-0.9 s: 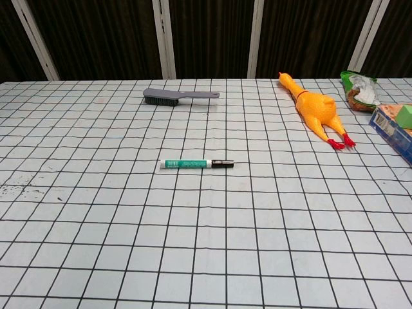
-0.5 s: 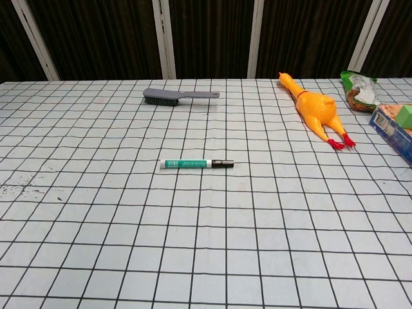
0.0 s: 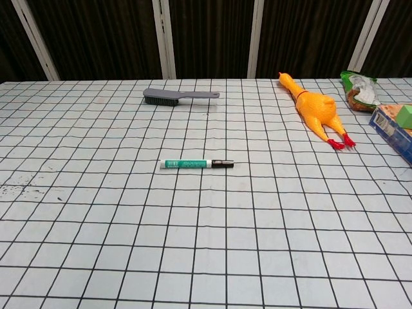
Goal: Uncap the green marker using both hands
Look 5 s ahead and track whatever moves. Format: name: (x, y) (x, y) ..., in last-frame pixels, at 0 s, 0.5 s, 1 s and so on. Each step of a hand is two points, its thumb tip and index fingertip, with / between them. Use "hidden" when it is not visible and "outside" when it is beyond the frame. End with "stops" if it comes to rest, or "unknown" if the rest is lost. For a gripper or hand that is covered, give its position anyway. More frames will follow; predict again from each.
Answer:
green marker: (192, 164) (192, 164) (192, 164) (192, 164) (192, 164) (192, 164) (192, 165) (191, 165) (190, 167) (189, 154) (196, 127)
black marker cap: (223, 164) (223, 164) (223, 164) (223, 164) (223, 164) (223, 164) (223, 165) (221, 165) (220, 169) (220, 156) (229, 127)
left robot hand: outside (0, 68)/(4, 48) (83, 100)/(92, 84) (151, 132)/(160, 119) (179, 153)/(185, 141) (185, 163)/(190, 152) (184, 168)/(189, 158) (183, 171)/(186, 161) (181, 172)/(184, 163) (180, 158)/(183, 149) (186, 132)/(189, 122)

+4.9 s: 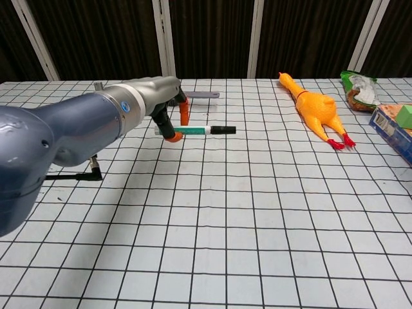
green marker: (191, 131) (217, 113) (238, 115) (243, 113) (246, 113) (246, 113) (245, 113) (247, 112) (236, 113) (217, 116) (193, 132)
black marker cap: (223, 130) (252, 113) (275, 117) (279, 114) (283, 113) (283, 114) (282, 113) (284, 116) (280, 109) (284, 102) (287, 98)
left robot hand: (181, 136)/(184, 126) (207, 119)/(210, 108) (227, 121)/(230, 109) (232, 120)/(234, 107) (236, 120)/(239, 108) (236, 120)/(239, 108) (235, 119)/(237, 107) (237, 118)/(239, 106) (227, 119)/(229, 107) (208, 122)/(210, 110) (183, 130)/(188, 117)
right robot hand: outside (395, 141)/(378, 77) (340, 126)/(327, 82) (306, 128)/(299, 94) (286, 123)/(285, 100) (281, 119)/(284, 103) (279, 118)/(283, 107) (280, 120)/(285, 110) (289, 116)/(297, 110) (304, 124)/(312, 119) (325, 134)/(327, 116)

